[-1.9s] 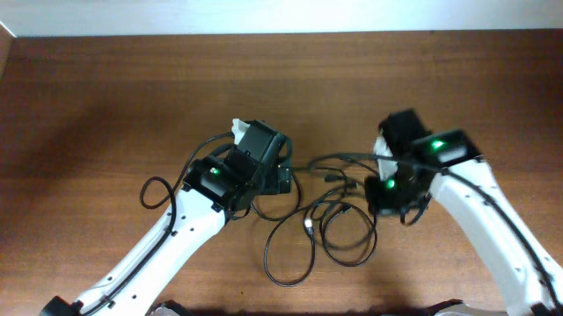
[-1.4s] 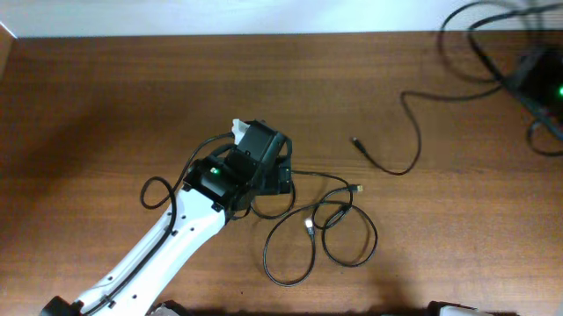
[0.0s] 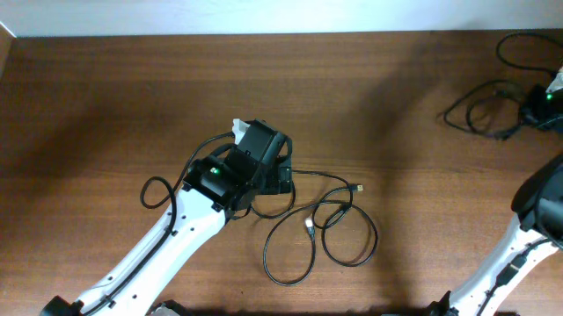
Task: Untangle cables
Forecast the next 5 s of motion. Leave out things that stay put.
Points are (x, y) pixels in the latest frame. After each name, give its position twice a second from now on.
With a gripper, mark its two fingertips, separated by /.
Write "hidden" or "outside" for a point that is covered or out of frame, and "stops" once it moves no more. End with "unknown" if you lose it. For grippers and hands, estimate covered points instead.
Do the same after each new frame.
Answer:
black cable with dark plugs: (486, 109) (493, 115) (492, 113) (493, 101) (495, 77) stops
robot's right gripper: (520, 114)/(528, 119) (534, 111)/outside (477, 144)/(511, 163) (473, 131)/(509, 144) (458, 92)/(493, 105) (430, 105)/(467, 111) (391, 154)/(427, 161) (351, 212)/(383, 214) (349, 214)/(381, 216) (355, 218)/(388, 220) (338, 201)/(366, 211)

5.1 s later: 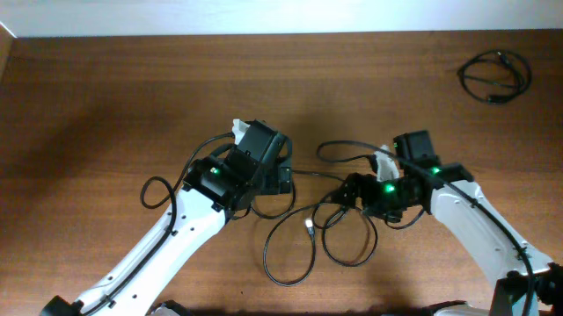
thin black cable: (307, 197) (307, 199) (331, 178) (392, 152) (454, 126) (525, 151) (543, 113) (541, 106) (541, 109) (542, 112) (543, 114)
robot's right gripper: (334, 199)/(363, 210) (339, 208)/(340, 208) (366, 166)/(366, 166) (431, 106)/(431, 106) (521, 93)/(521, 93) outside outside outside (536, 123)/outside (422, 149)/(451, 175) (348, 200)/(380, 200)

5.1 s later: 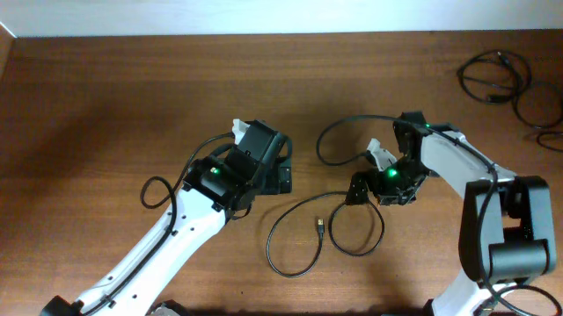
black cable with silver plug: (325, 232) (328, 223) (372, 204) (465, 196) hidden (543, 197) (542, 208) stops
robot's right gripper: (348, 203)/(379, 202) (364, 215)/(364, 215) (431, 193)/(432, 193) (499, 207)/(499, 207) outside outside outside (436, 147)/(475, 163) (392, 174)/(429, 184) stops

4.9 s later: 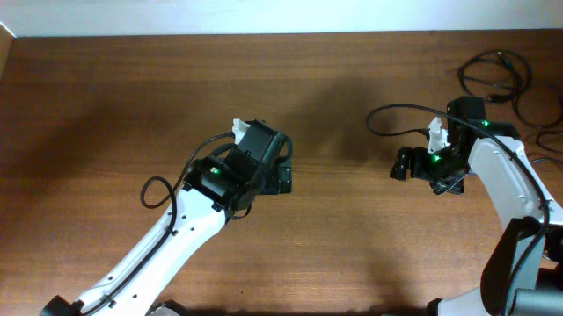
robot's left gripper: (237, 172)/(283, 171) (237, 172)/(283, 171) (239, 175)/(285, 173) (226, 192)/(268, 191) (189, 178)/(231, 184) (146, 179)/(200, 184) (173, 189)/(220, 195) stops

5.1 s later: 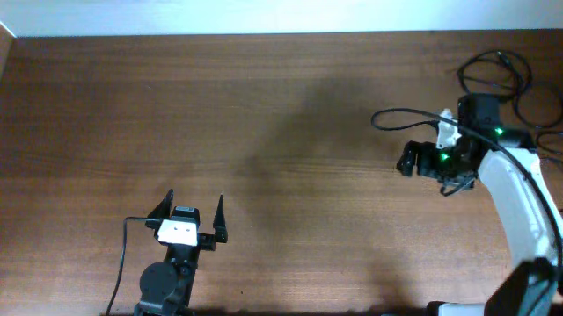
robot's right gripper: (399, 167)/(439, 176) (438, 110)/(489, 118) (436, 130)/(483, 133) (422, 176)/(458, 181) (416, 187)/(457, 191) stops

